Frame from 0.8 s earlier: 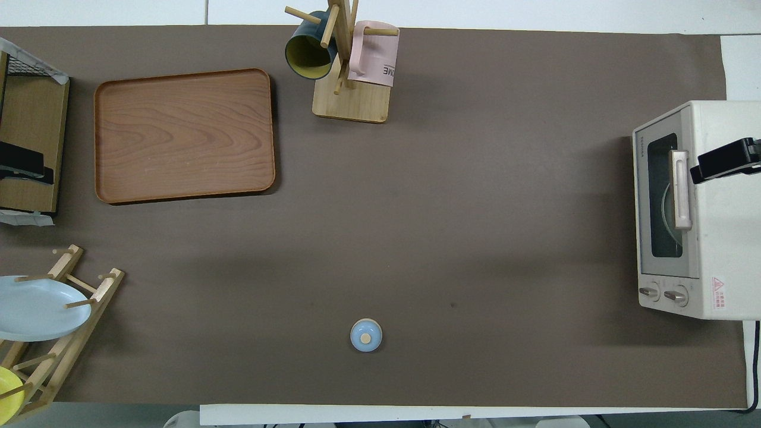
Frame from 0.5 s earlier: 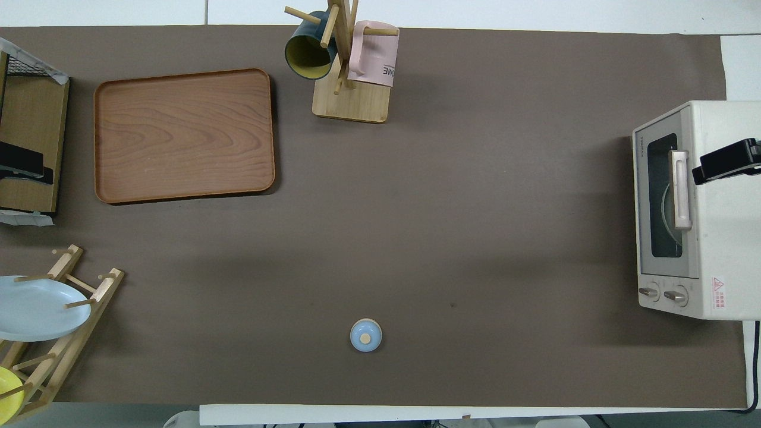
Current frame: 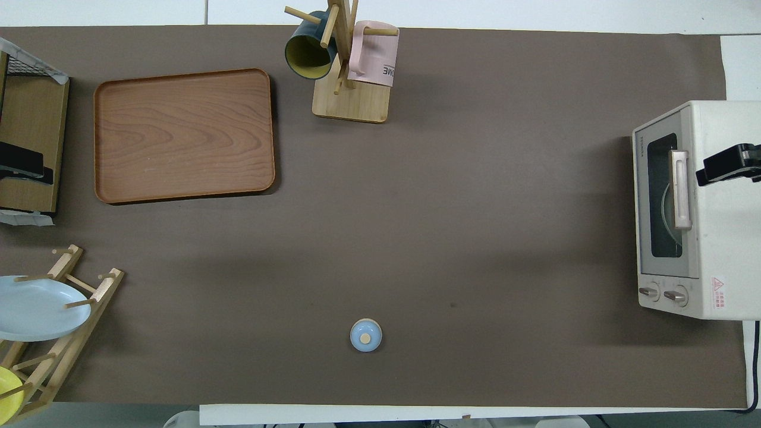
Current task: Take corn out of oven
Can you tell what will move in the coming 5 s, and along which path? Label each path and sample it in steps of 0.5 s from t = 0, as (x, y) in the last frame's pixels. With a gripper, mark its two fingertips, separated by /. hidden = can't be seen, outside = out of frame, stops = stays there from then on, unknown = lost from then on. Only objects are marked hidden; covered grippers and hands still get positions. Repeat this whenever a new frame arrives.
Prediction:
toaster oven door: (666, 193) (666, 193) (666, 193) (654, 193) (612, 198) (603, 201) stops
pale green plate: (703, 210) (703, 210) (703, 210) hidden hidden (656, 213) (656, 213) (656, 213) (656, 213) hidden hidden
robot's right gripper: (759, 174)/(704, 178) (679, 182)/(676, 182) (684, 190)/(683, 190) (678, 193)/(678, 193) (576, 182)/(576, 182) (549, 178)/(547, 178) (592, 187)/(565, 186) (620, 199)/(594, 195) (616, 205)/(602, 204) (593, 199)/(591, 199) (429, 199)/(428, 199)

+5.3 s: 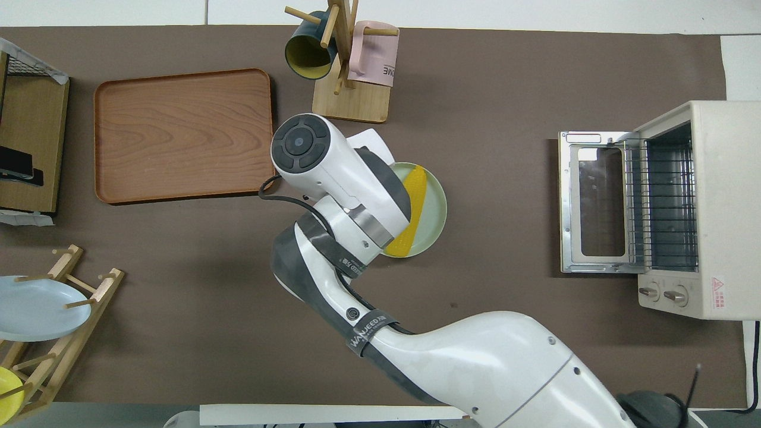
toaster oven door: (599, 202) (599, 202) (599, 202) (599, 202) (599, 202) (600, 202) (613, 198) (650, 194) (666, 193) stops
pale green plate: (402, 210) (372, 212) stops
yellow corn cob: (408, 212) (377, 214) (371, 214) (371, 214) (371, 214) (361, 210) (222, 154) (180, 134) stops
robot's left gripper: (35, 179)/outside (33, 179)/outside (143, 172)/(89, 180) (349, 190)/(304, 191) (388, 198)/(347, 199) (379, 203)/(355, 205) (235, 134)/(211, 138) (191, 121)/(166, 124) (143, 126)/(93, 134) (71, 162)/(8, 168) (78, 164)/(17, 169)
robot's right gripper: (363, 202)/(362, 202) (340, 198)/(327, 193) (474, 146)/(448, 142) (526, 186)/(518, 186) (545, 194)/(545, 194) (556, 192)/(556, 192) (571, 188)/(571, 188) (661, 179)/(660, 180) (713, 179)/(674, 185) outside/(698, 183) (750, 172)/(681, 183)

